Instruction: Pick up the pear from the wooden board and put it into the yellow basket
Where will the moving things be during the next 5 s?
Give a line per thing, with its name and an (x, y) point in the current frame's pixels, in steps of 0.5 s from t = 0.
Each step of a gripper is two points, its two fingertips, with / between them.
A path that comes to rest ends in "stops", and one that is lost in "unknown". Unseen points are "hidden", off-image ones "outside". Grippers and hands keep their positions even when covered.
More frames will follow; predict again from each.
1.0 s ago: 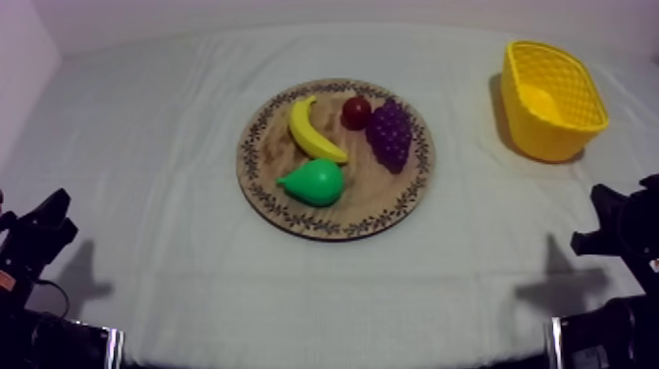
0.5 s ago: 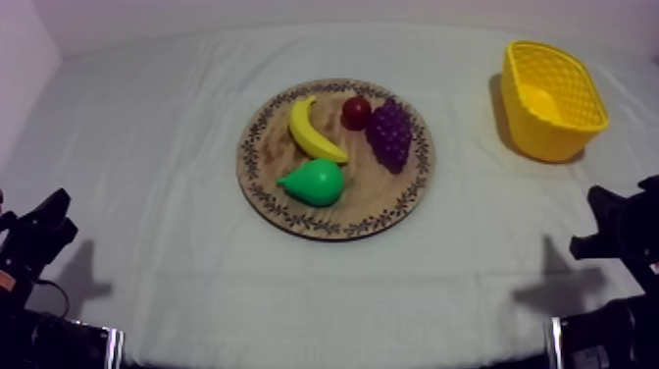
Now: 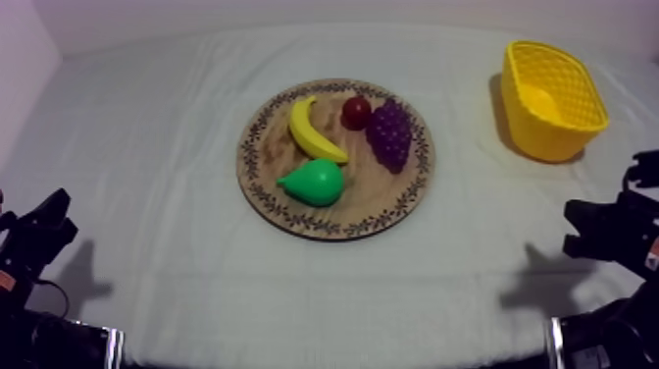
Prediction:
green pear: (314, 182) (314, 182) (314, 182) (314, 182) (314, 182) (314, 182) (314, 182) (314, 182) (313, 184) (317, 168) (335, 129)
robot's right gripper: (576, 201)/(576, 201) (552, 151)/(552, 151) (483, 91)/(484, 91) (372, 73)/(372, 71) (345, 105)/(351, 66) (338, 168)/(350, 84) (333, 203)/(346, 127) (311, 211)/(327, 144) (303, 210)/(320, 150) (309, 202)/(322, 159) (306, 150)/(323, 102)

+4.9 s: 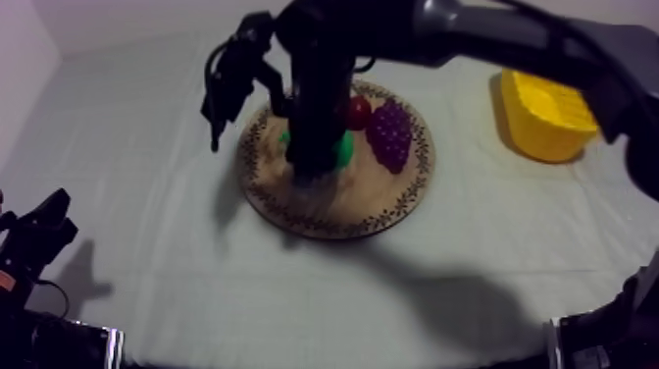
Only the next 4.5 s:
green pear: (321, 145) (391, 64) (480, 11) (550, 24) (552, 73) (545, 104) (546, 107) (551, 109) stops
robot's right gripper: (306, 169)/(321, 121) (341, 68)/(369, 18) (459, 1)/outside (555, 19)/(590, 18) (542, 65)/(578, 63) (535, 68)/(582, 64) (558, 15)/(590, 13) (605, 29)/(613, 30) (615, 133)/(615, 133) (594, 191)/(595, 191)

